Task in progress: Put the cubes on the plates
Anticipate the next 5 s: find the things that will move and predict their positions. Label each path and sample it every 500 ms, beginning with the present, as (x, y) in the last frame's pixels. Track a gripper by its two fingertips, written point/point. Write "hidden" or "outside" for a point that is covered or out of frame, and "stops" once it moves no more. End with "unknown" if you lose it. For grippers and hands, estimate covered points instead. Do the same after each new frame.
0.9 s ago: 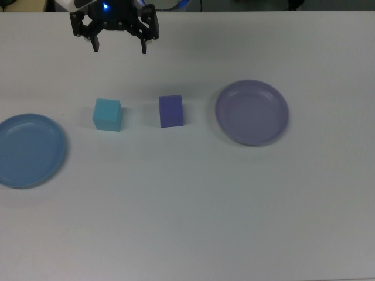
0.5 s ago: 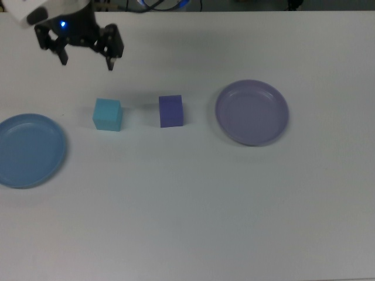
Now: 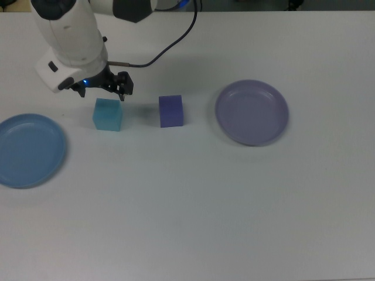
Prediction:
light blue cube: (108, 115) (108, 115) (101, 118) (41, 115) (13, 135) (10, 156) (11, 169) stops
gripper: (85, 95)/(121, 98) (93, 106)/(126, 109) (97, 110)/(118, 112) (25, 95)/(49, 103) (5, 130)/(28, 139) outside/(30, 138) (59, 98)/(95, 110) (131, 97)/(167, 102) (167, 106)/(200, 105) (157, 110)/(189, 109) (158, 115)/(181, 115)

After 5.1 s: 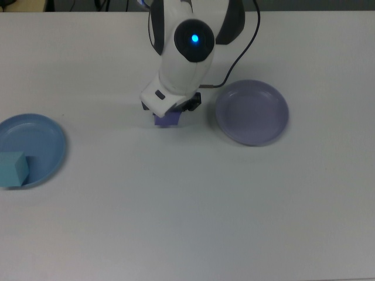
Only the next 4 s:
purple cube: (168, 110) (213, 88) (249, 94) (249, 123) stops
gripper: (156, 113)/(178, 113) (198, 89)/(220, 90) (232, 91)/(253, 91) (225, 97)/(256, 98) (202, 64)/(239, 70) (111, 34)/(151, 49) (99, 36)/(140, 42) (90, 31)/(133, 35) (86, 32)/(129, 36)

